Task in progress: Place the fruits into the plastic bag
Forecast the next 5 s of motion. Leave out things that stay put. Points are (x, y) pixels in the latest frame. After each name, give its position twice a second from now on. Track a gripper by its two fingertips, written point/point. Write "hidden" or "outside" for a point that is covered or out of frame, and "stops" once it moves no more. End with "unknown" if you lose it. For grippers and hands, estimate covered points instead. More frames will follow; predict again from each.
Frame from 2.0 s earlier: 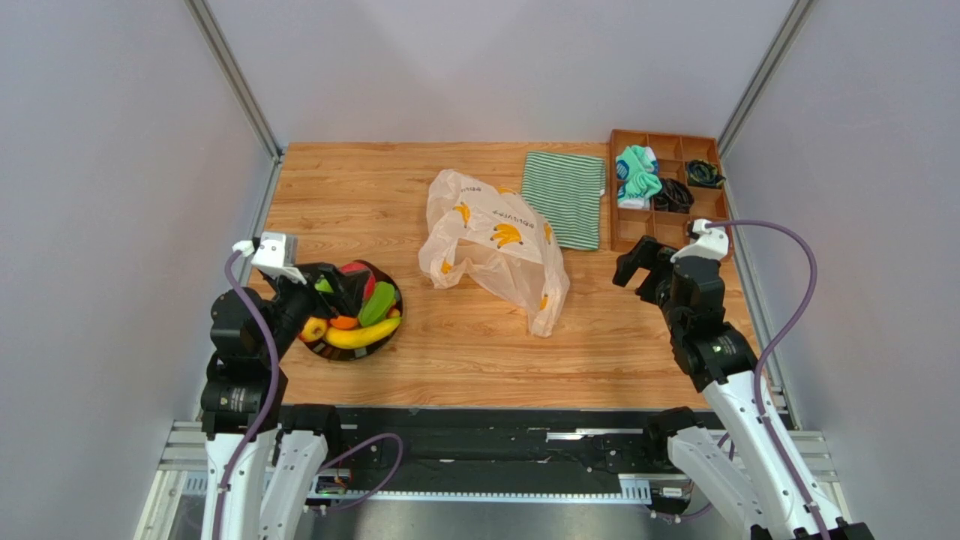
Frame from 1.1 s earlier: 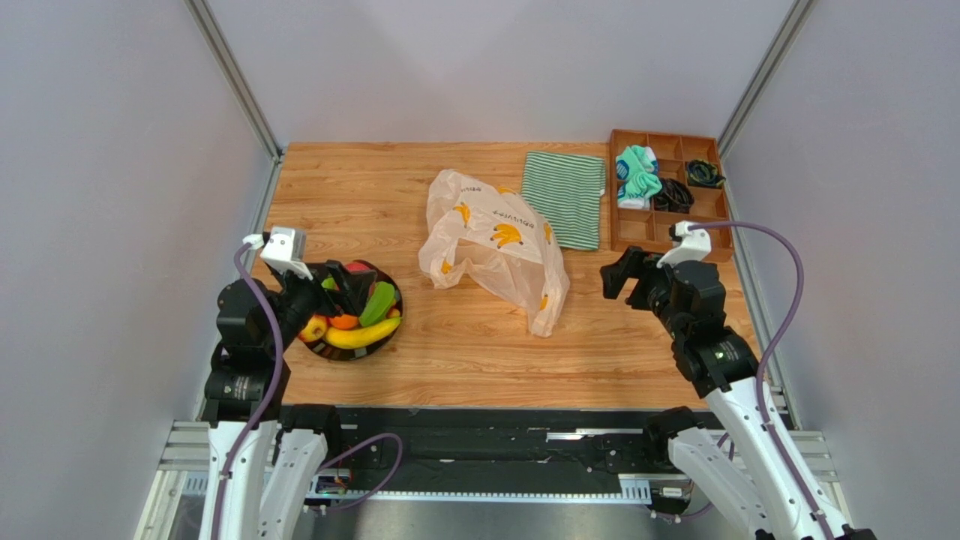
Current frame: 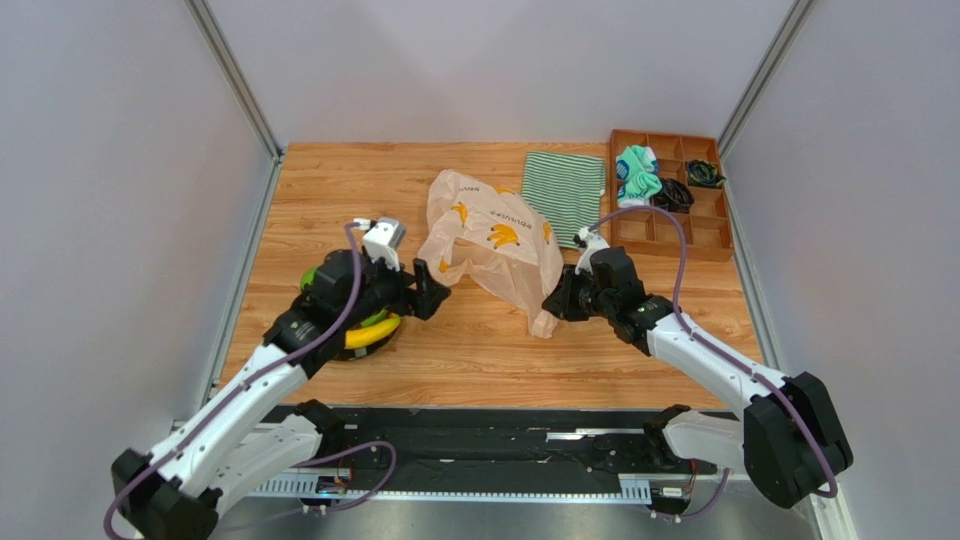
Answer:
banana-print plastic bag: (495, 247) (504, 249) (514, 249) (516, 235) (494, 282) (492, 287) (484, 300) (501, 306) (519, 312) (523, 304) (520, 301)
robot's left gripper: (415, 277)/(448, 288) (422, 270)/(458, 273) (437, 253)/(437, 253) (439, 248)/(439, 248) (463, 272)/(463, 272) (469, 281)/(469, 281) (457, 250)/(457, 250) (446, 243)/(446, 243) (452, 258)/(452, 258) stops
robot's right gripper: (543, 303)/(546, 303) (552, 300)/(552, 300) (590, 271)/(590, 271) (618, 265)/(649, 265) (528, 303)/(544, 297) (486, 285)/(498, 284) (484, 329)/(520, 322) (509, 330)/(550, 321) (518, 303)/(551, 286) (601, 290)/(650, 287) (616, 295)/(618, 295)

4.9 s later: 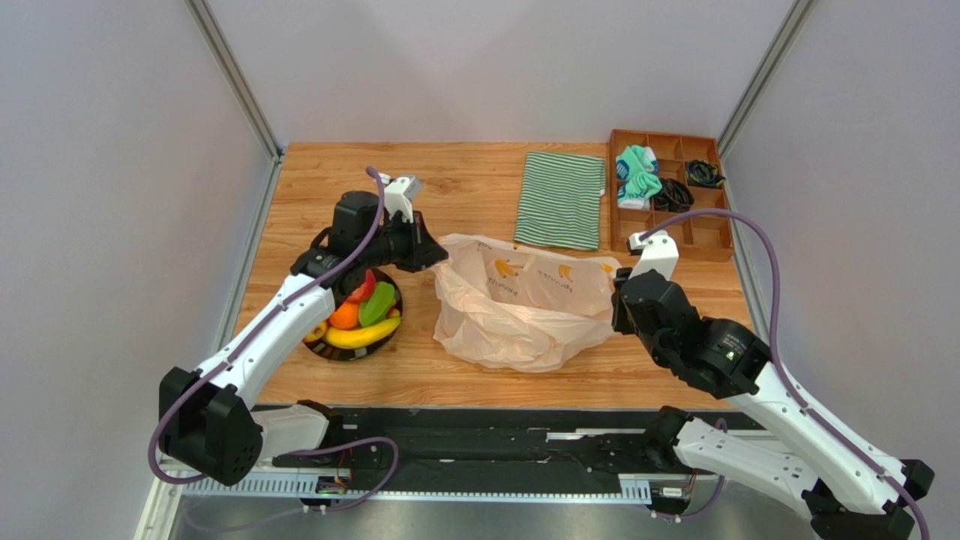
red apple: (357, 282) (357, 282) (357, 282) (357, 282) (357, 282) (356, 282) (354, 283) (357, 264) (510, 249) (527, 278) (526, 308)
robot's left gripper: (447, 254)/(447, 254) (410, 243)/(446, 254) (332, 247)/(374, 240) (330, 275)/(372, 265) (330, 280)/(371, 269) (334, 289)/(373, 278) (336, 289)/(370, 280) (338, 276)/(371, 268) (490, 238)/(520, 259) (515, 276)/(543, 297) (509, 304)/(536, 323)

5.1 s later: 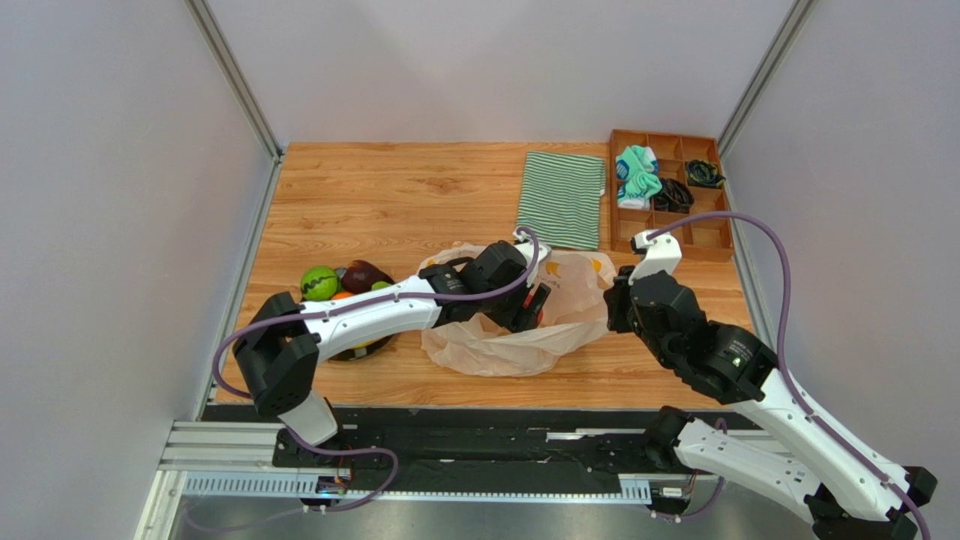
red apple: (525, 310) (515, 330) stops
robot's left gripper: (508, 305)/(535, 325) (505, 308)/(537, 332) (516, 301)/(546, 326) (538, 282)/(559, 317) (463, 214)/(497, 239) (388, 221)/(428, 229) (363, 267)/(401, 266) (363, 291)/(401, 292) (361, 293)/(398, 297) stops

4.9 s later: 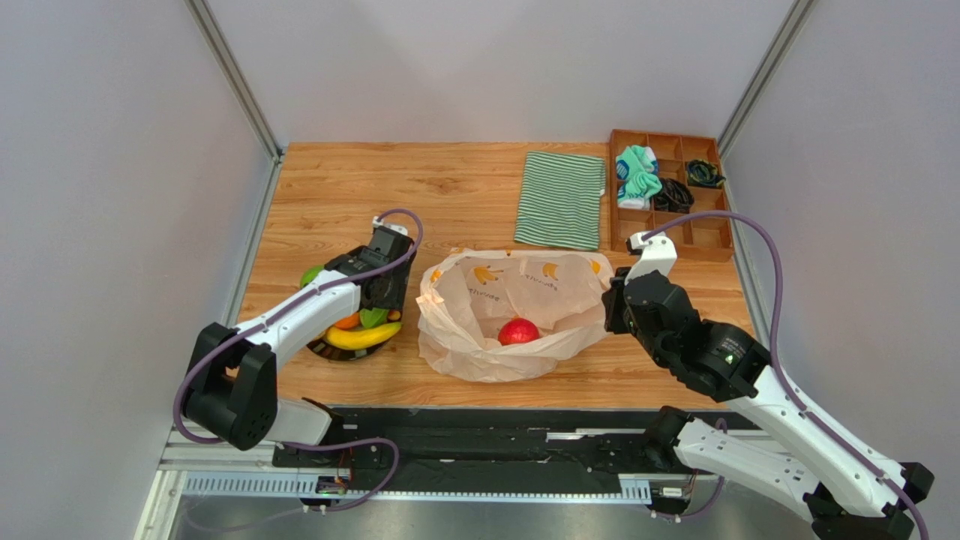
green starfruit: (378, 306) (378, 306) (379, 295) (391, 256) (527, 285) (547, 314) (542, 347) stops
robot's left gripper: (366, 296)/(392, 301) (370, 296)/(393, 300) (366, 287)/(389, 291) (380, 246)/(401, 253) (537, 271)/(547, 293) (534, 314)/(545, 331) (532, 313)/(558, 342) (538, 310)/(562, 341) (527, 262)/(545, 304) (361, 228)/(402, 233) (313, 300)/(351, 280)

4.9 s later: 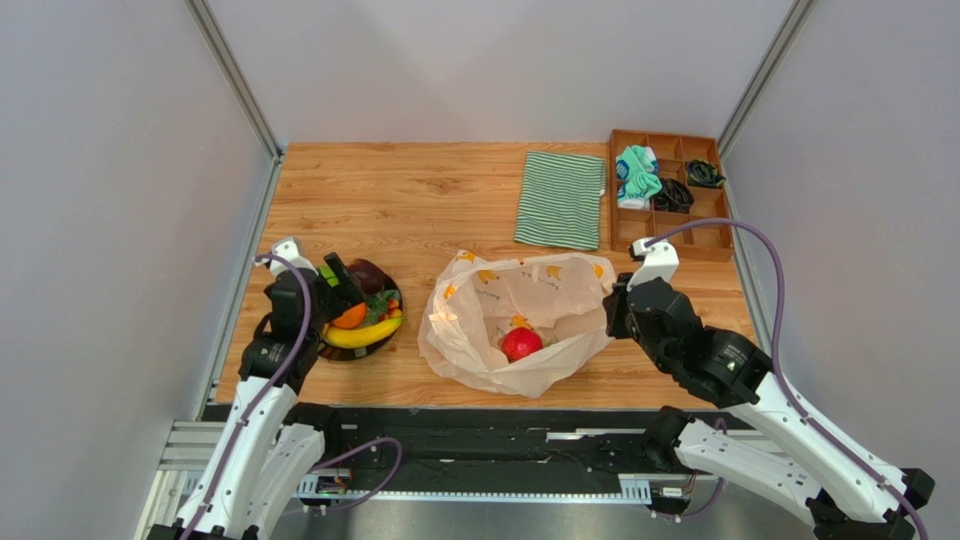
red-yellow apple: (310, 320) (310, 320) (310, 320) (310, 320) (310, 320) (305, 311) (318, 285) (391, 265) (517, 292) (532, 316) (516, 331)
robot's left gripper: (316, 298)/(354, 279) (285, 313)/(320, 285) (285, 330)/(312, 301) (290, 327)/(314, 299) (292, 324)/(312, 300) (281, 325)/(300, 301) (295, 288)/(318, 271) (368, 254)/(394, 254) (498, 256)/(520, 281) (534, 306)/(553, 332) (523, 320)/(542, 343)

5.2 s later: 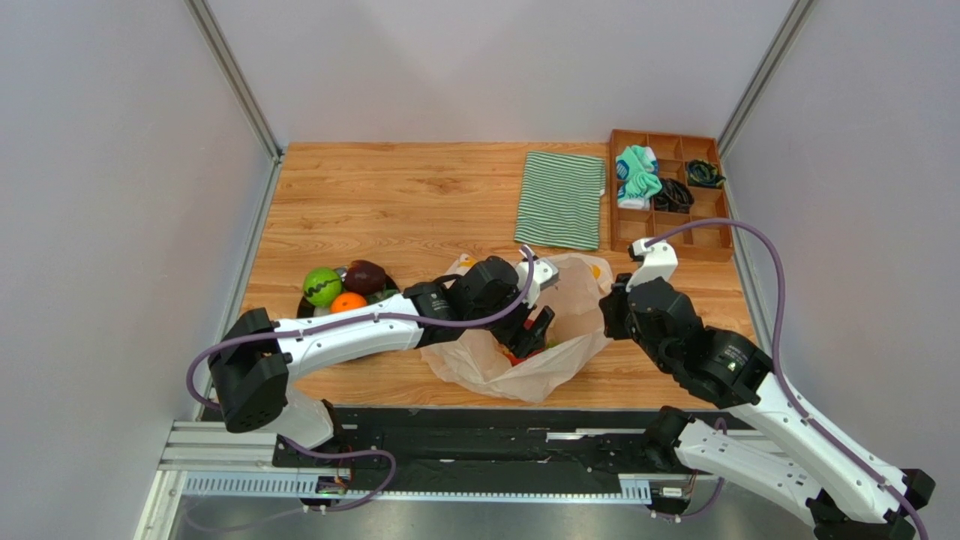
red-yellow apple: (513, 334) (505, 340) (494, 333) (482, 328) stops
robot's left gripper: (522, 319)/(545, 346) (522, 319)/(548, 350) (534, 290)/(553, 331) (372, 226)/(414, 238) (327, 288)/(366, 274) (326, 304)/(363, 286) (328, 311)/(362, 293) (330, 314)/(363, 297) (332, 312)/(360, 297) (332, 306)/(360, 292) (339, 299)/(367, 288)

